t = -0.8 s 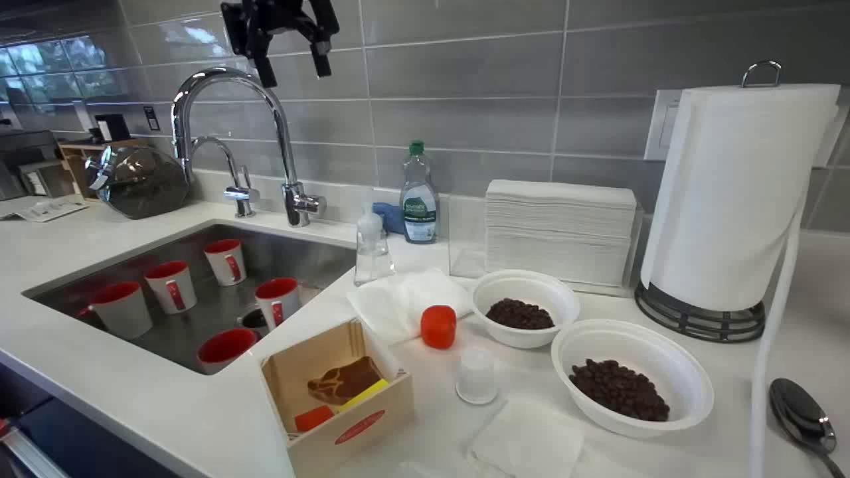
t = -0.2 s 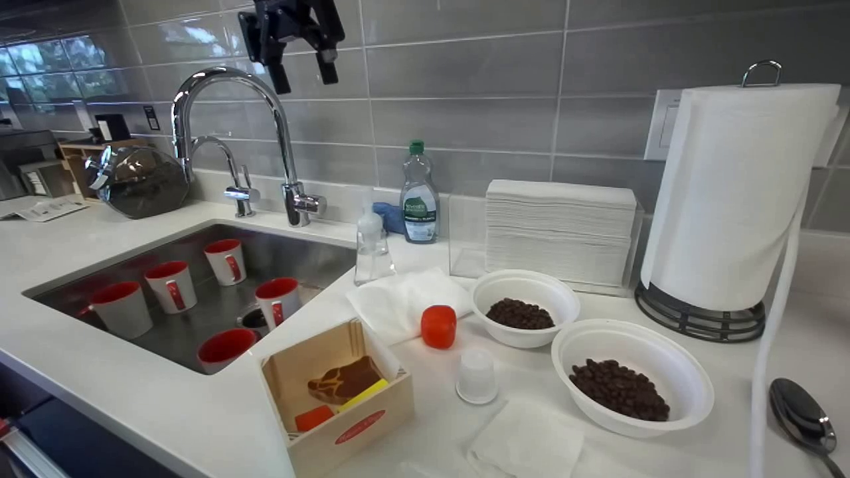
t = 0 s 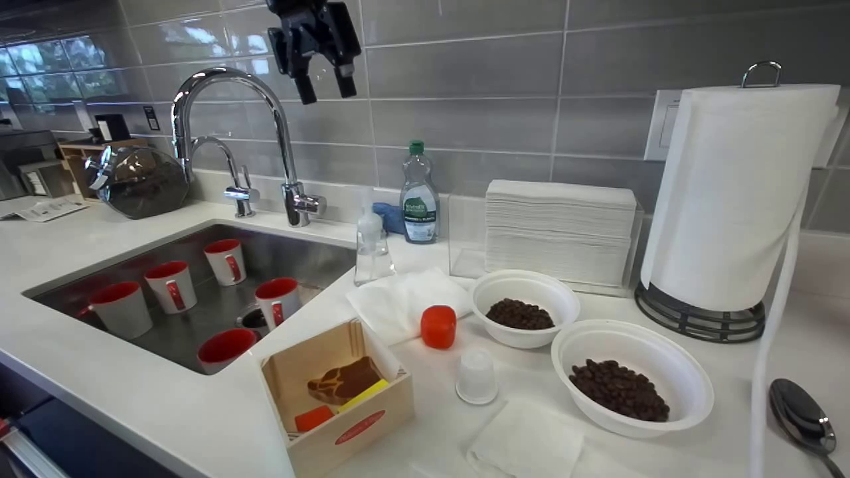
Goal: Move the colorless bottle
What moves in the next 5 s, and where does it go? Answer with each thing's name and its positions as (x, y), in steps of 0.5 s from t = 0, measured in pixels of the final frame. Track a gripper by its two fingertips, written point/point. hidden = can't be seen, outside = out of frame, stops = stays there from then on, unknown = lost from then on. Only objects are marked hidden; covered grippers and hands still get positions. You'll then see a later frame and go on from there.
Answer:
clear pump bottle: (372, 247) (372, 247) (372, 247) (370, 246) (368, 244) (368, 244) (368, 244) (370, 243) (377, 240) (390, 234) (406, 227)
gripper: (351, 96)/(313, 103) (370, 156)/(351, 153) (361, 196)/(357, 186) (362, 196)/(362, 182) (368, 197)/(369, 182) (368, 202)/(372, 185) (366, 210)/(374, 192) (369, 213)/(374, 203) (376, 210)/(377, 206) (391, 197)/(392, 194) (410, 197)/(410, 194)

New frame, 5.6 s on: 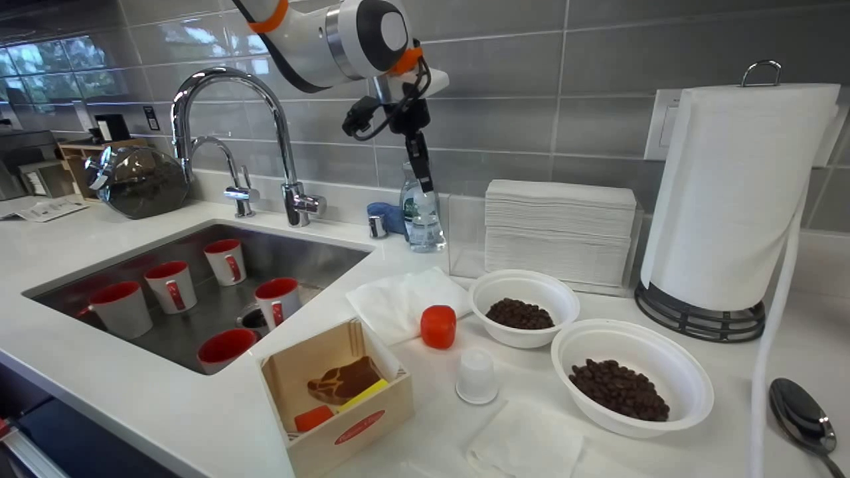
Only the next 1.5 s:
gripper: (429, 190)/(429, 187) (440, 192)/(438, 185) (442, 179)/(437, 163) (445, 149)/(439, 133)

